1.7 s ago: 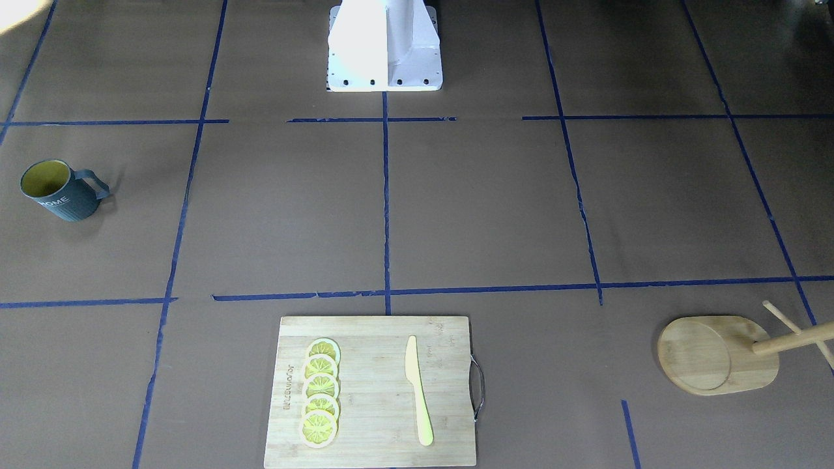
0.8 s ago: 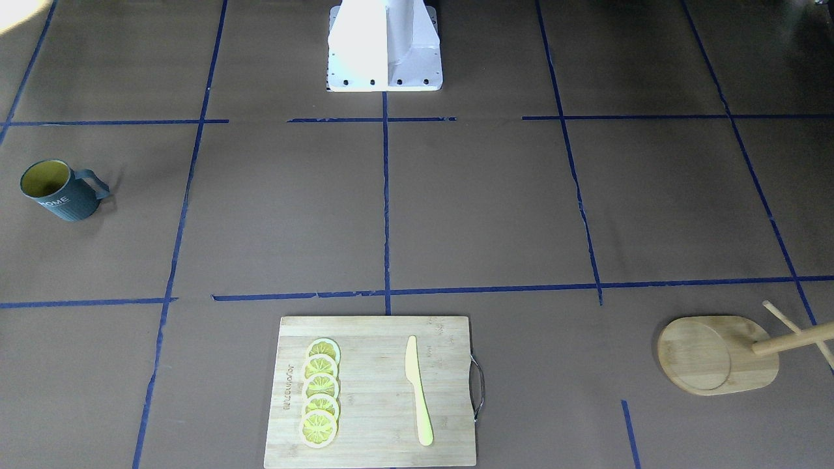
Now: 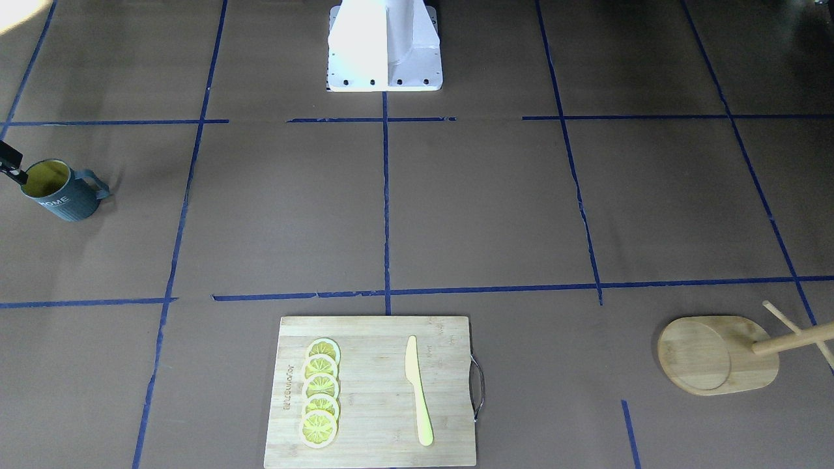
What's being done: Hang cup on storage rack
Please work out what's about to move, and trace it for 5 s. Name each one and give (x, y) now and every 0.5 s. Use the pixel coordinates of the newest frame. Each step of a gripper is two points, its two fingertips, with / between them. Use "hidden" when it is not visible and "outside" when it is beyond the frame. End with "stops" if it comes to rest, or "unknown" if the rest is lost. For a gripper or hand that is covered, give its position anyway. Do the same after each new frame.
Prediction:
blue mug with yellow interior: (63, 190) (63, 190) (63, 190) (107, 189) (165, 187) (223, 186) (318, 180) (379, 178) (390, 179) stops
robot's right gripper: (21, 177)/outside (43, 181)/outside (57, 185)/(27, 181) (52, 181)/(44, 180) (82, 183)/(80, 183) (184, 189)/(182, 189) (306, 176)/(304, 176) (367, 170)/(365, 169) (369, 172)/(366, 171) (387, 170)/(365, 164) (371, 157)/(323, 148)

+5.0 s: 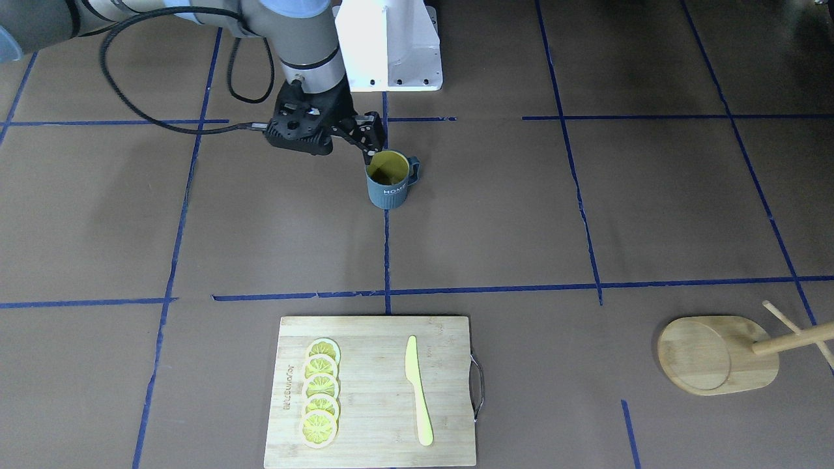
robot's left gripper: outside outside outside outside/(827, 176) (812, 214)/(761, 187) (672, 215)/(631, 179) (515, 198)/(483, 163) (447, 171)/(417, 141) (422, 174)/(394, 146) (428, 188)/(400, 161) (410, 190)/(383, 163)
robot's right gripper: (364, 160)/(315, 151) (200, 212)/(138, 212) (4, 201)/outside outside outside outside outside stops

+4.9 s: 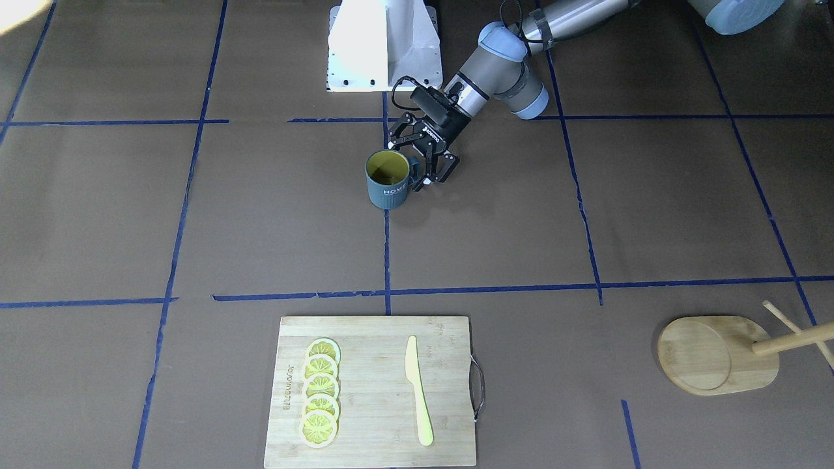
blue mug with yellow interior: (390, 179) (382, 181) (375, 184) (413, 201) (466, 221) (519, 242) (593, 273) (677, 309) (761, 345) (801, 359) (808, 356)
robot's left gripper: (413, 190)/(386, 163) (402, 188)/(381, 167) (391, 182)/(385, 176) (391, 162)/(384, 155) (422, 171)/(413, 163) (489, 206)/(484, 200) (595, 243)/(600, 242) (701, 287)/(716, 290) (780, 322)/(800, 326) (796, 325)/(815, 329) (808, 324)/(828, 328)

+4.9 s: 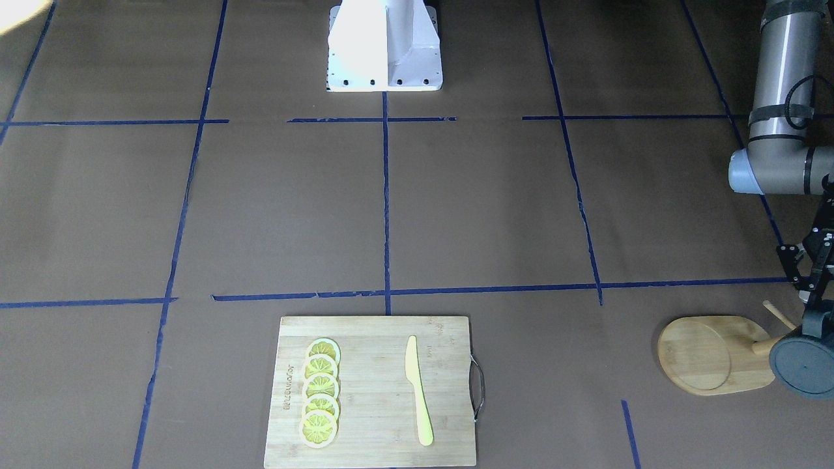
blue mug with yellow interior: (808, 358) (809, 347) (811, 336) (812, 329) (814, 337) stops
robot's left gripper: (806, 325)/(826, 329) (815, 313)/(833, 316) (817, 299)/outside (811, 294)/(831, 298) (804, 270)/outside (803, 191)/outside (798, 170)/(818, 143) outside/(827, 169) outside outside outside

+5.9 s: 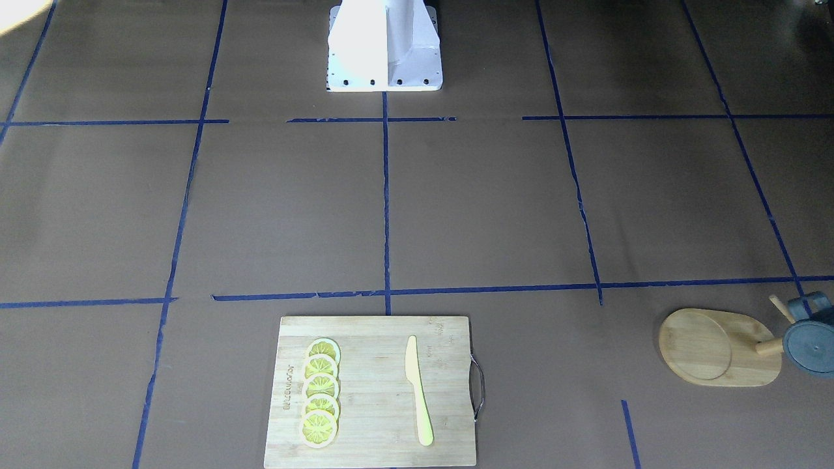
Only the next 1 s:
robot's left gripper: outside outside outside/(826, 134)

